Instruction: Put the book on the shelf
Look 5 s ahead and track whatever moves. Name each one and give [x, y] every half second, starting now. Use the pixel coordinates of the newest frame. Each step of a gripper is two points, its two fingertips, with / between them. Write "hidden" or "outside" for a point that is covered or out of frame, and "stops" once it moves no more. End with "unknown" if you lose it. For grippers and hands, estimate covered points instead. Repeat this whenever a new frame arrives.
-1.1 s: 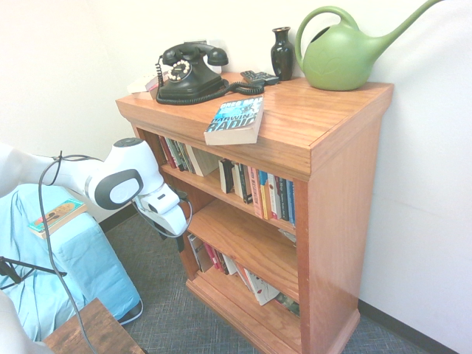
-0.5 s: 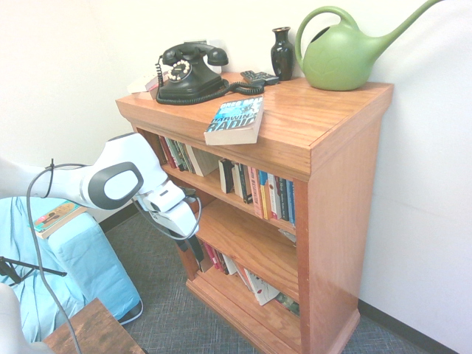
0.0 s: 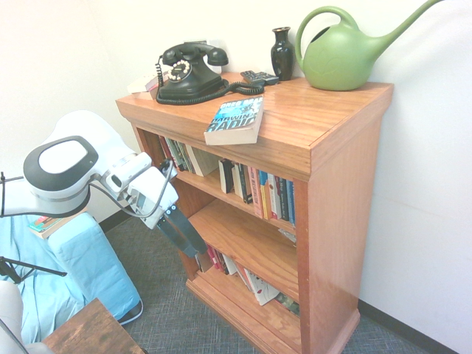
blue Darwin's Radio paperback book: [236, 121] [236, 121] [236, 121] [236, 121] [236, 121] [236, 121] [236, 121] [237, 121] [237, 121] [219, 123] [155, 134]
gripper: [205, 243]/[196, 249] [223, 164]/[215, 192] [228, 135]/[223, 173] [233, 128]/[230, 167] [230, 113]/[229, 151] [246, 114]/[243, 151] [251, 113]/[248, 151] [253, 119]/[250, 148] [253, 127]/[251, 143] [240, 135]/[239, 143] [154, 161]/[152, 166]

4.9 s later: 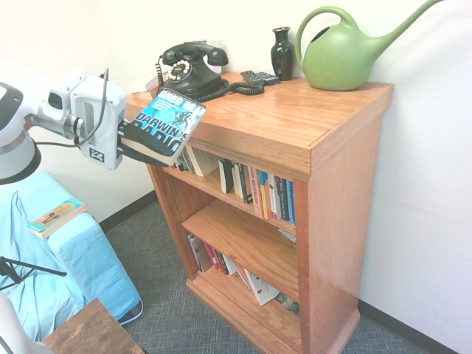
blue Darwin's Radio paperback book: [164, 127] [118, 161] [136, 177] [169, 185] [178, 177] [183, 173] [189, 172] [190, 169] [195, 166] [199, 163] [201, 161]
gripper: [170, 153]/[169, 159] [119, 196]/[117, 198] [136, 210]/[133, 211] [170, 214]/[166, 214] [185, 203]/[181, 203] [191, 199]/[188, 200] [190, 197]/[186, 197] [193, 196]/[189, 195] [195, 186]/[192, 186] [199, 186]/[195, 186] [200, 184]/[196, 184]

